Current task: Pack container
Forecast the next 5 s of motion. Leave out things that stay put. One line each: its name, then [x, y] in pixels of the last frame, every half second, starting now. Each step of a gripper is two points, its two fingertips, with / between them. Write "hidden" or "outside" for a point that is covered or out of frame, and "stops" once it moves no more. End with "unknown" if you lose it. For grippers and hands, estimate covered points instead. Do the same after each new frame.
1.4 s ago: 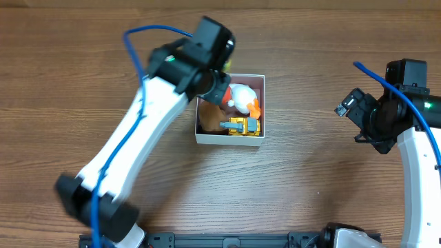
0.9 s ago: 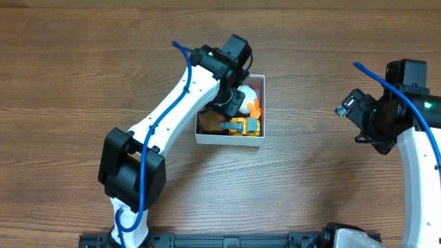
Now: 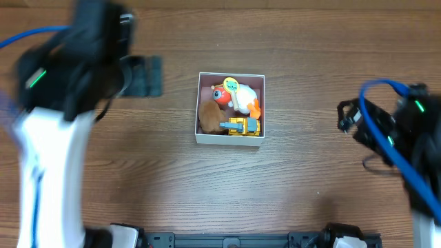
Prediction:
robot's left gripper: [107, 81]/[155, 78] [75, 97]/[129, 92] [75, 97]/[129, 92] [75, 97]/[128, 92] [75, 97]/[128, 92] [75, 97]/[128, 92] [75, 97]/[128, 92] [75, 97]/[129, 91] [55, 75]/[106, 61] [87, 129]/[127, 118] [104, 149]/[139, 140]
robot's right gripper: [341, 106]/[374, 125] [349, 138]/[387, 148] [349, 138]/[387, 148] [330, 131]/[372, 128] [300, 148]/[334, 143] stops

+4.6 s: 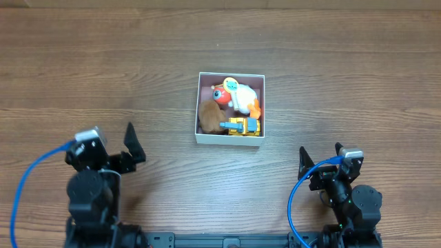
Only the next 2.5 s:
robot's left gripper: [92, 136]/[131, 126] [105, 149]/[139, 140] stops

